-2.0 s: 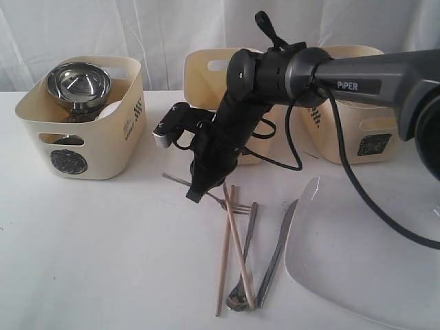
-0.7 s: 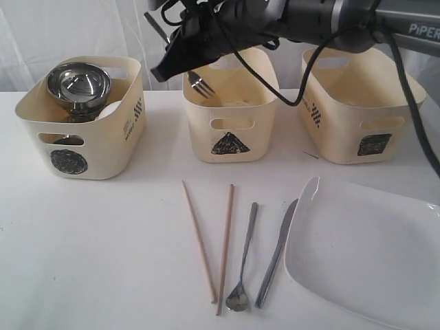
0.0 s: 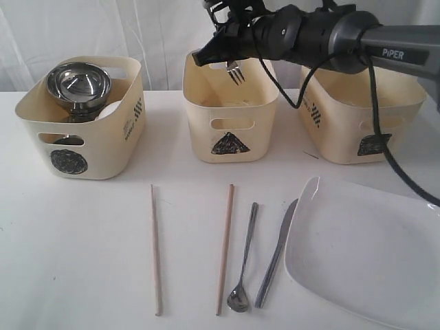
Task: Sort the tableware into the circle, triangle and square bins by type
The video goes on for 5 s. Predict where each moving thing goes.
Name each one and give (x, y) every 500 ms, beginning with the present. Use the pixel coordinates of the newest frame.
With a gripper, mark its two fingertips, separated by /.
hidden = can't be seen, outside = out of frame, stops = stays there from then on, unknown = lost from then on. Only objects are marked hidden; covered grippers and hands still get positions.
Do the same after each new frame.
metal fork: (225, 45) (215, 98) hidden hidden hidden hidden hidden (235, 123) (235, 123) hidden hidden
wooden chopstick: (155, 250) (149, 252) (147, 252) (147, 252) (147, 252) (147, 252) (147, 252) (147, 252) (147, 250) (135, 236) (143, 180)
robot's right gripper: (216, 39)/(220, 37) (206, 56)/(218, 50) (200, 51)/(220, 42) (201, 133)/(222, 119) (149, 233)/(176, 223) (123, 246)/(161, 234) (137, 260)/(172, 247) (129, 277)/(164, 262) (146, 272)/(162, 265) (140, 257)/(145, 255) (140, 205)/(145, 202)

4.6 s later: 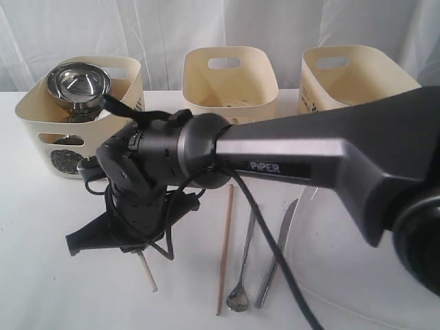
wooden chopstick: (131, 232) (146, 167) (200, 97) (237, 39) (217, 32) (224, 39) (232, 80) (227, 102) (224, 118) hidden (224, 118)
robot's right gripper: (134, 247)/(140, 245) (150, 182)/(156, 179) (216, 95)/(221, 95) (237, 50)/(242, 50) (212, 47)/(216, 46) (224, 52)/(227, 51) (226, 61)/(243, 59) (255, 93)/(273, 89) (224, 223)/(243, 219) (245, 208)/(266, 203) (244, 243)/(279, 237)

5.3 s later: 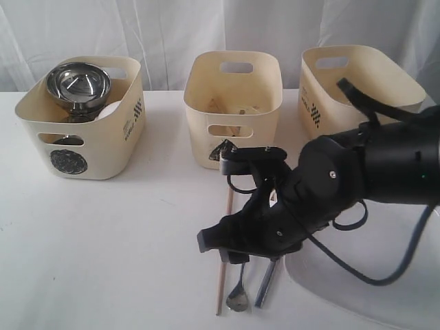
wooden chopstick: (225, 250) (225, 250) (225, 250) (225, 250) (225, 250) (225, 250) (229, 248) (217, 241) (221, 181) (230, 108) (238, 60)
long metal spoon: (244, 262) (244, 262) (244, 262) (244, 262) (244, 262) (244, 262) (255, 262) stops
robot's right gripper: (222, 255)/(257, 248) (208, 232)/(241, 226) (215, 220)/(247, 215) (210, 228)/(242, 222) (211, 231)/(240, 226) (216, 237)/(238, 233) (225, 234)/(228, 234) (215, 233)/(218, 233) (191, 188)/(194, 187) (220, 110)/(223, 110) (240, 41)/(243, 41)

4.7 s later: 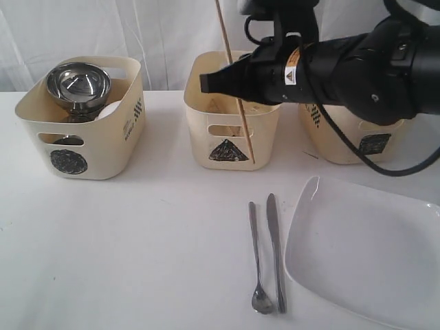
wooden chopstick: (234, 78) (241, 49) (243, 33) (239, 105) (241, 117) stops
robot's right gripper: (232, 79)/(236, 78) (246, 24)/(250, 24) (241, 19)/(244, 19) (233, 49)/(250, 49) (265, 115)/(286, 112) (244, 248)/(267, 241) (247, 245)/(270, 238) (253, 244)/(275, 237) (237, 243)/(260, 237) (243, 237)/(265, 231) (241, 240)/(263, 234)

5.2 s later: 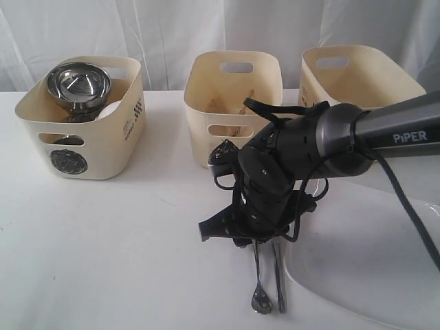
long metal spoon: (257, 263) (257, 263) (257, 263) (246, 265) (234, 249) (219, 163) (228, 82) (244, 44) (245, 56) (235, 113) (233, 124)
robot's right gripper: (241, 242)/(263, 235) (238, 248)/(261, 242) (238, 250)/(260, 245) (227, 261)/(242, 256) (228, 261)/(232, 260) (202, 178)/(206, 177) (226, 76)/(230, 76) (239, 33)/(243, 33) (241, 54)/(244, 54) (239, 67)/(250, 66) (247, 64)/(259, 63)

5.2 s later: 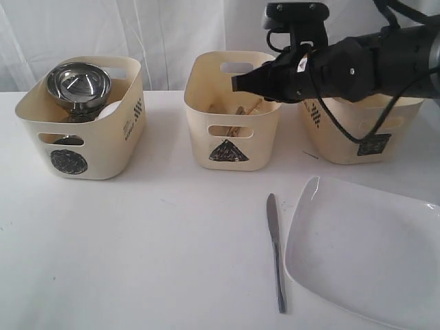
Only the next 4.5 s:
white square plate: (371, 252) (371, 252) (371, 252) (371, 252) (371, 252) (371, 252) (372, 252) (375, 253) (395, 258) (395, 258)
robot's right gripper: (257, 86)/(269, 85) (284, 136)/(297, 134) (286, 189)/(307, 186) (256, 208)/(283, 202) (253, 230)/(281, 224) (261, 224)/(292, 217) (251, 217)/(282, 209) (256, 238)/(286, 229) (273, 261)/(305, 250) (257, 266)/(289, 256)

